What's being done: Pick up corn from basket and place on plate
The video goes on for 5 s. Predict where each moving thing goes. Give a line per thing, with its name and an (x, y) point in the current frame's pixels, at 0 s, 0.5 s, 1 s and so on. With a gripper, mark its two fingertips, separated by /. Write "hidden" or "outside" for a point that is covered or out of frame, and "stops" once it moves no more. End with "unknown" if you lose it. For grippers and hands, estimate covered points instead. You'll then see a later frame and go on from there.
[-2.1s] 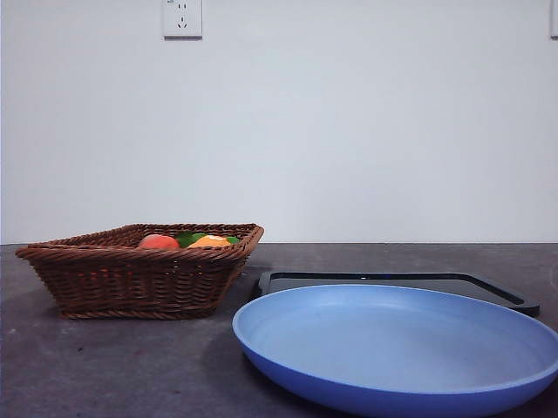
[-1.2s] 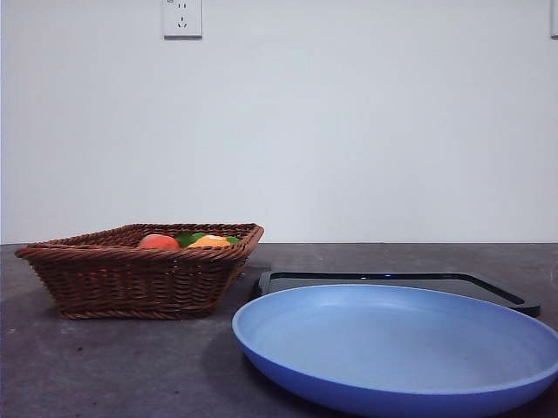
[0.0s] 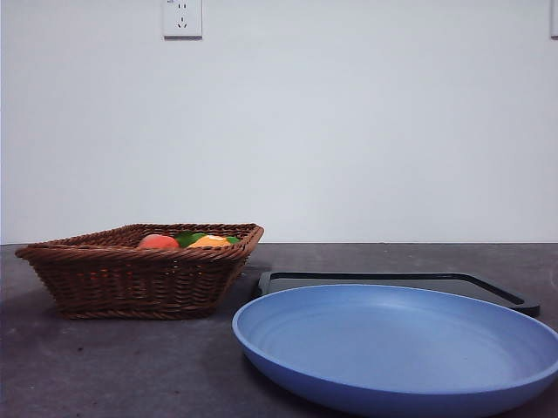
blue plate: (398, 348) (398, 348) (398, 348) (398, 348) (399, 349) (404, 332) (427, 233) (446, 184) stops
orange corn cob: (197, 256) (197, 256) (197, 256) (197, 256) (197, 256) (197, 256) (197, 256) (197, 256) (198, 256) (201, 254) (204, 232)
left gripper: outside outside outside outside outside outside (79, 44)/(34, 105) (182, 159)/(131, 190) (215, 247)/(167, 267) (213, 259)/(171, 273) (214, 233)/(178, 247)
right gripper: outside outside (518, 129)/(556, 165) (478, 245)/(523, 273) (472, 309)/(502, 321) (494, 305)/(501, 310) (527, 215)/(533, 220) outside outside outside outside

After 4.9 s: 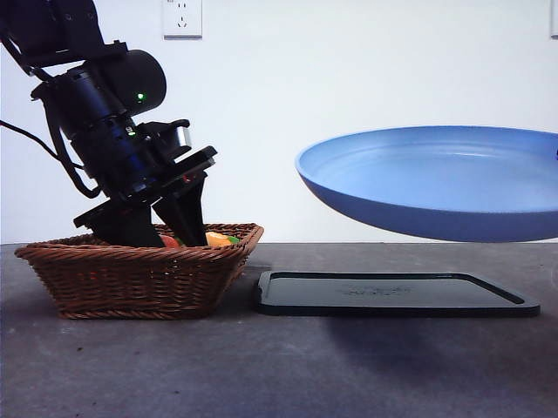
blue plate: (446, 183) (424, 190) (380, 228) (375, 226) (382, 227) (388, 240) (381, 266) (378, 275) stops
orange corn cob: (197, 253) (239, 161) (308, 143) (334, 199) (373, 217) (388, 235) (381, 260) (378, 269) stops
left gripper: (207, 259)/(173, 272) (250, 148)/(207, 165) (321, 132)/(278, 150) (340, 180)/(300, 185) (349, 113)/(312, 133) (344, 79)/(307, 103) (339, 79)/(302, 103) (331, 82)/(295, 105) (319, 89)/(291, 107) (308, 94)/(304, 96) (329, 74)/(325, 77)
right gripper: outside (529, 175)/(535, 180) (471, 229)/(476, 234) (466, 227)/(471, 232) (470, 228)/(475, 232) (467, 238)/(476, 246) (453, 258)/(472, 274) (461, 207)/(489, 224) (486, 112)/(511, 130) (479, 157)/(489, 162) (459, 144)/(468, 149)

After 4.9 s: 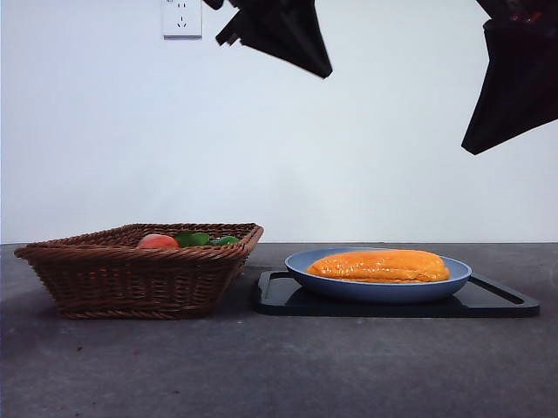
right gripper: (465, 148)/(473, 153) (438, 128)/(447, 134) (422, 109)/(429, 116) (417, 102)/(424, 108) (416, 101)/(423, 108) (415, 98)/(422, 105) (435, 77)/(441, 82) outside outside outside outside

